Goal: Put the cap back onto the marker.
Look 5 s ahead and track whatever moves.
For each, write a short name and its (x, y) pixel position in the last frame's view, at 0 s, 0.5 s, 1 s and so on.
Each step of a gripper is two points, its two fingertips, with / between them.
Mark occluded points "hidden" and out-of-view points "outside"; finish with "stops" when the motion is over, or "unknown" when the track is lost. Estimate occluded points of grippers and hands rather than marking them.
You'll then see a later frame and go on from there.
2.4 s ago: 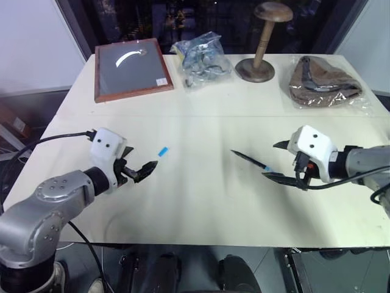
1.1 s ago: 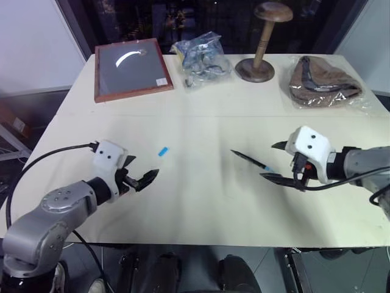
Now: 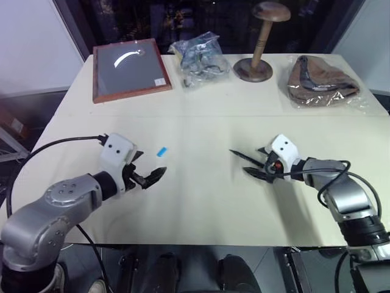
black marker: (252, 161) (252, 162) (255, 164) (244, 155) (244, 155) (246, 155) (247, 155) (248, 155) (244, 155) (241, 154) (227, 149)
blue marker cap: (163, 151) (163, 151) (163, 151) (163, 151) (163, 151) (166, 152) (170, 152) (173, 152) (177, 146) (181, 139) (181, 148)
left gripper: (144, 152)/(167, 167) (143, 152)/(166, 167) (139, 151)/(162, 165) (144, 150)/(162, 164) (148, 149)/(167, 163) (155, 150)/(169, 160) (163, 151)/(171, 158) (169, 153)/(173, 156) (174, 145)/(177, 149) (179, 138)/(180, 143) (178, 146)/(179, 152)
right gripper: (256, 150)/(243, 168) (251, 157)/(246, 165) (252, 161)/(250, 165) (241, 152)/(239, 157) (241, 152)/(239, 156) (242, 152)/(240, 157) (244, 152)/(242, 157) (245, 152)/(243, 157) (241, 152)/(239, 157) (237, 151)/(236, 157) (223, 146)/(222, 152)

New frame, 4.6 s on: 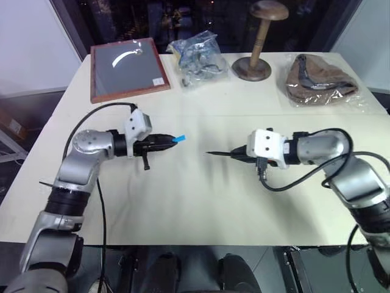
black marker: (235, 154) (225, 148) (221, 151) (220, 151) (218, 151) (217, 152) (216, 153) (214, 155) (212, 156) stops
blue marker cap: (179, 139) (181, 151) (180, 152) (182, 152) (183, 153) (184, 153) (184, 154) (185, 155) stops
left gripper: (176, 137)/(178, 143) (179, 148)/(180, 154) (179, 150)/(179, 155) (180, 150)/(181, 155) (181, 151)/(181, 156) (182, 151)/(182, 157) (182, 152)/(183, 157) (183, 153)/(183, 158) stops
right gripper: (231, 151)/(230, 157) (221, 145)/(220, 150) (216, 148)/(216, 153) (215, 148)/(215, 154) (214, 148)/(214, 154) (213, 149)/(213, 154) (213, 150)/(212, 155) (211, 152)/(211, 158) (210, 153)/(209, 159) stops

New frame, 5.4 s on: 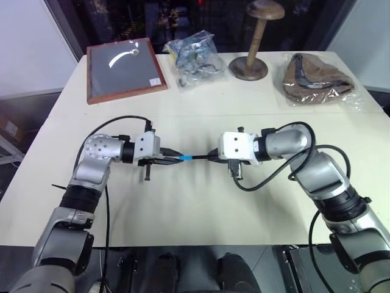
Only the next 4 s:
black marker: (210, 156) (209, 156) (208, 157) (215, 154) (241, 148) (266, 153) (275, 162) stops
blue marker cap: (185, 157) (185, 157) (185, 159) (191, 156) (220, 141) (253, 140) (266, 147) stops
left gripper: (183, 155)/(184, 161) (183, 155)/(184, 160) (184, 155)/(185, 162) (180, 153)/(182, 173) (173, 145)/(182, 171) (171, 141)/(184, 164) stops
right gripper: (207, 154)/(207, 159) (207, 154)/(207, 159) (206, 155)/(206, 160) (213, 152)/(213, 157) (239, 145)/(238, 149) (266, 150)/(262, 153) (275, 159)/(272, 161) (276, 160)/(272, 162) (286, 156)/(264, 166)

